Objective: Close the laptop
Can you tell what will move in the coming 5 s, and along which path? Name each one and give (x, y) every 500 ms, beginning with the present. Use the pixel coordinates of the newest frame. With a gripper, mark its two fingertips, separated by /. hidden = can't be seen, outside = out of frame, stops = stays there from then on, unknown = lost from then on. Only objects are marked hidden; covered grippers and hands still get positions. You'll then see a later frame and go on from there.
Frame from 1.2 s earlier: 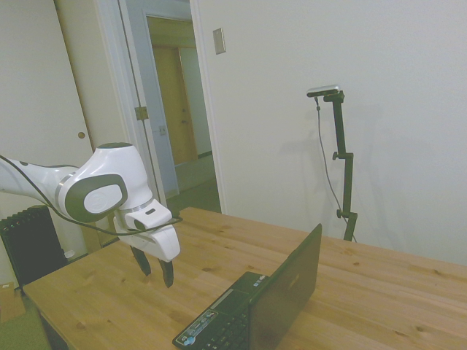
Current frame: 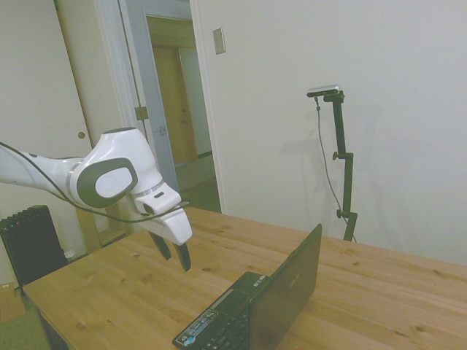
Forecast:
gripper: (190, 263)/(173, 254) (207, 205)/(192, 198) (220, 198)/(208, 185) (295, 254)/(275, 223) (359, 287)/(333, 248) (364, 295)/(344, 253) (371, 319)/(353, 271) (377, 332)/(359, 281) (364, 321)/(347, 275) (348, 317)/(333, 275) (343, 318)/(328, 276)

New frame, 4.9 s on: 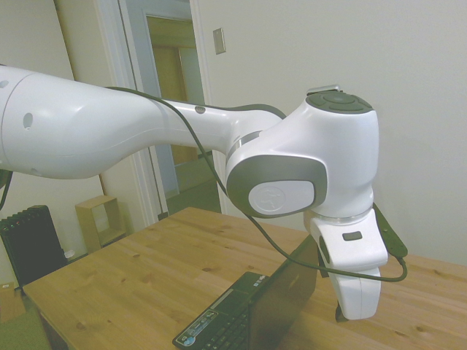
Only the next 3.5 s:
black laptop: (260, 309) (260, 309) (260, 309) (259, 309) (255, 305) (248, 301) (243, 303) (241, 309)
gripper: (344, 318)/(329, 276) (334, 307)/(325, 280) (326, 295)/(319, 277) (306, 273)/(306, 273) (290, 266)/(290, 266) (266, 263)/(266, 263) (253, 275)/(253, 275) (244, 288)/(244, 288)

